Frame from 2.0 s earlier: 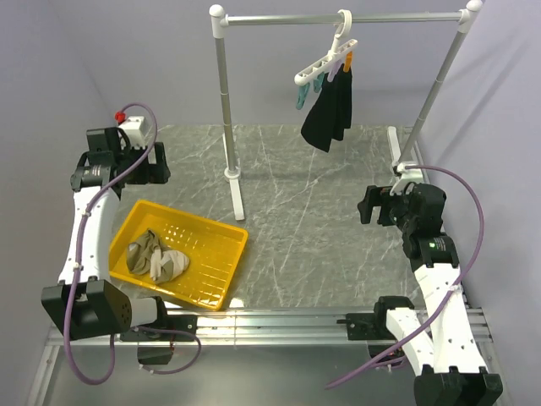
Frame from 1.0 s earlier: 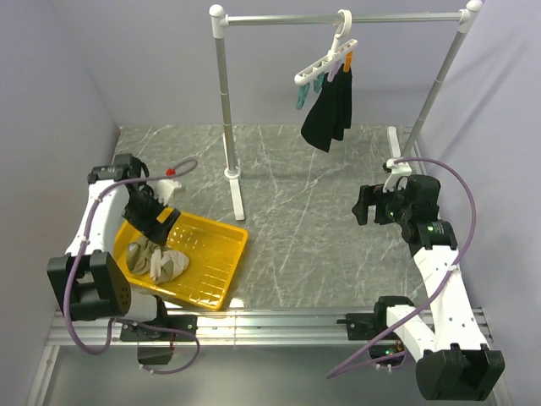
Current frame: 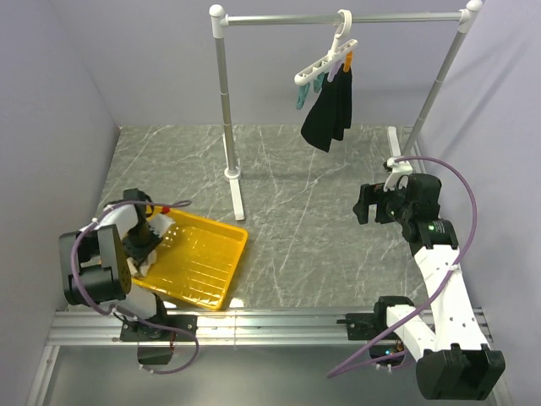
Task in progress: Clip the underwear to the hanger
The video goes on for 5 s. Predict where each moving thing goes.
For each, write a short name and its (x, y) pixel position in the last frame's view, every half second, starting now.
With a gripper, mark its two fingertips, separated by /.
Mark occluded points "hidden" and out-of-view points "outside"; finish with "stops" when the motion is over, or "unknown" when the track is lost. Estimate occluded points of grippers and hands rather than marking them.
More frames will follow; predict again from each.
olive underwear with cream waistband: (134, 256) hidden (182, 195) (268, 231) (285, 246) (287, 242) (289, 233) (277, 226) (276, 225) (292, 257) (294, 257)
yellow plastic basket: (176, 253) (144, 251) (138, 253) stops
robot's left gripper: (133, 262)/(138, 267) (93, 251)/(97, 253) (190, 190)/(192, 194) (268, 223)/(270, 232) (261, 224)/(267, 241) (260, 235)/(265, 249) (277, 230)/(277, 230) (280, 223)/(280, 223) (266, 198)/(266, 198) (304, 264)/(304, 276) (273, 216)/(278, 225)
robot's right gripper: (355, 208)/(382, 203) (355, 208)/(382, 203) (353, 206)/(377, 200) (352, 213)/(375, 206) (348, 217)/(367, 211) (333, 225)/(347, 219) (333, 225)/(347, 220) (337, 220)/(351, 217) (338, 215)/(351, 211) (356, 217)/(370, 216) (351, 226)/(360, 223)

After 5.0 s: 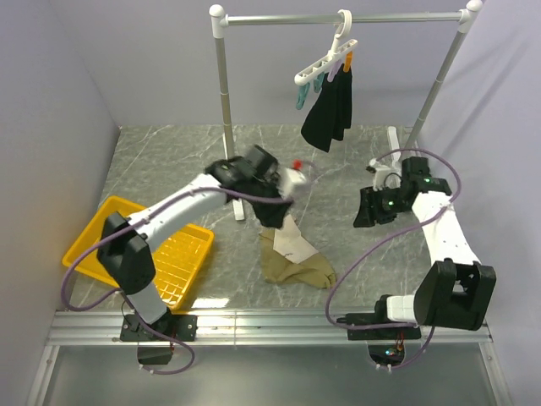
olive underwear with cream waistband: (294, 257) (294, 257) (294, 257) (295, 256) (300, 254) (303, 257) (304, 258) (304, 258) (284, 249) (281, 247) (278, 244)
robot's left gripper: (278, 219)/(282, 228) (247, 225)/(255, 232) (247, 228)/(256, 234) (259, 246)/(265, 251) (248, 261)/(248, 261) (246, 259)/(251, 266) (266, 229)/(275, 234) (287, 230)/(288, 230) (255, 211)/(255, 211) (254, 216)/(254, 216) (253, 220)/(253, 220)
robot's right gripper: (353, 225)/(363, 222) (306, 238)/(311, 233) (301, 248)/(305, 245) (308, 242)/(308, 242) (341, 232)/(341, 232) (354, 241)/(354, 241) (353, 239)/(356, 238) (359, 235)/(369, 232) (351, 232)/(361, 230) (329, 219)/(337, 219) (315, 210)/(319, 210)

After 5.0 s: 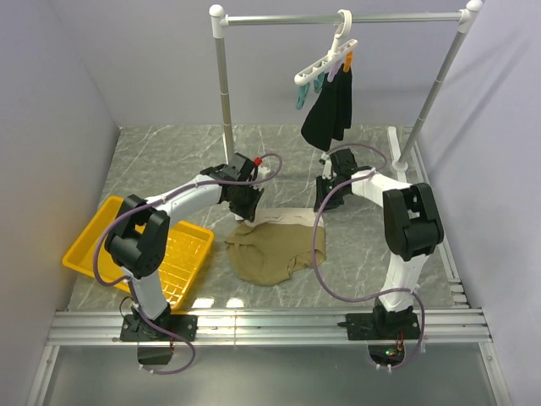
olive underwear with cream waistband: (278, 244) (279, 243) (291, 237) (307, 255) (305, 252) stops
robot's left gripper: (253, 220)/(253, 220) (252, 217)/(252, 217) (247, 226)/(247, 226) (257, 232)/(257, 232) (267, 220)/(267, 220) (255, 201)/(264, 206) (246, 204)/(259, 214) (252, 159)/(265, 175) (262, 122)/(279, 137) (283, 102)/(301, 118) (286, 115)/(302, 131)
robot's right gripper: (315, 210)/(319, 210) (323, 205)/(323, 205) (349, 215)/(349, 215) (372, 221)/(372, 221) (350, 212)/(350, 212) (339, 210)/(350, 206) (331, 229)/(342, 225) (334, 168)/(349, 162) (326, 107)/(345, 105) (317, 91)/(333, 91) (324, 88)/(342, 81)

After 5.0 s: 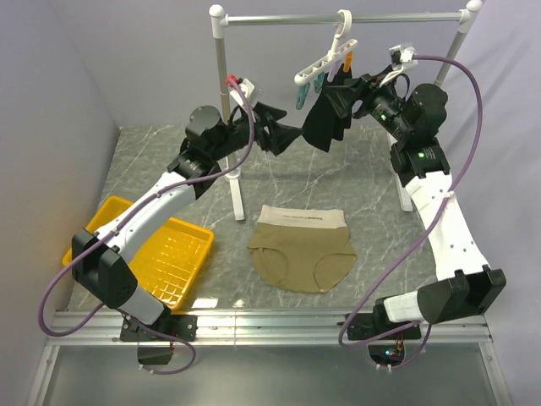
robot's left gripper: (286, 113)/(302, 129) (286, 111)/(303, 129) (292, 102)/(309, 121) (294, 100)/(311, 119) (294, 99)/(311, 118) (297, 83)/(315, 101) (311, 81)/(322, 92) (315, 84)/(318, 87) (316, 85)/(319, 89) (310, 93)/(319, 103) (286, 158)/(298, 170)
robot's right gripper: (325, 88)/(343, 81) (316, 91)/(335, 78) (314, 86)/(331, 73) (312, 82)/(327, 73) (314, 78)/(320, 75) (314, 77)/(319, 75) (314, 77)/(318, 75) (313, 77)/(318, 75) (311, 75)/(320, 73) (316, 71)/(317, 71) (316, 70)/(318, 69)

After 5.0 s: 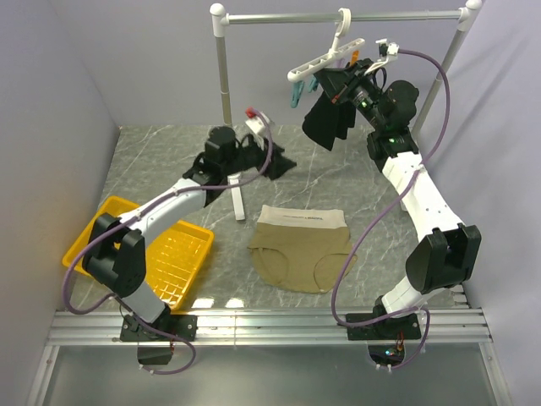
olive underwear with cream waistband: (303, 249) (303, 249) (303, 249) (294, 250) (286, 251) (279, 251) (274, 249) (297, 192) (293, 156) (298, 147) (302, 141)
robot's left gripper: (285, 151)/(297, 164) (316, 214)/(334, 224) (327, 219)/(352, 229) (308, 220)/(333, 231) (286, 222)/(307, 230) (292, 224)/(298, 226) (288, 220)/(288, 220) (297, 164)/(297, 164) (290, 128)/(290, 128) (293, 120)/(293, 120) (299, 116)/(299, 116)

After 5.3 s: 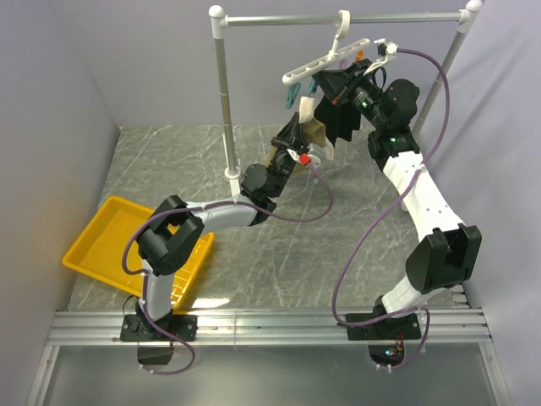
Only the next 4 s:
olive underwear with cream waistband: (304, 140) (304, 137) (305, 134) (305, 131) (307, 128) (308, 127) (308, 127) (307, 136) (311, 140)
robot's left gripper: (300, 114)/(300, 114) (302, 110)/(302, 110) (303, 107)/(303, 107) (303, 100)/(303, 100) (305, 100)/(305, 100) (305, 96)/(305, 96) (306, 97)/(306, 97) (304, 103)/(312, 108) (295, 119)/(316, 134)
robot's right gripper: (314, 73)/(315, 72) (314, 73)/(315, 73) (313, 73)/(315, 73) (313, 74)/(314, 73) (312, 75)/(314, 74) (310, 76)/(316, 74) (307, 78)/(318, 75) stops

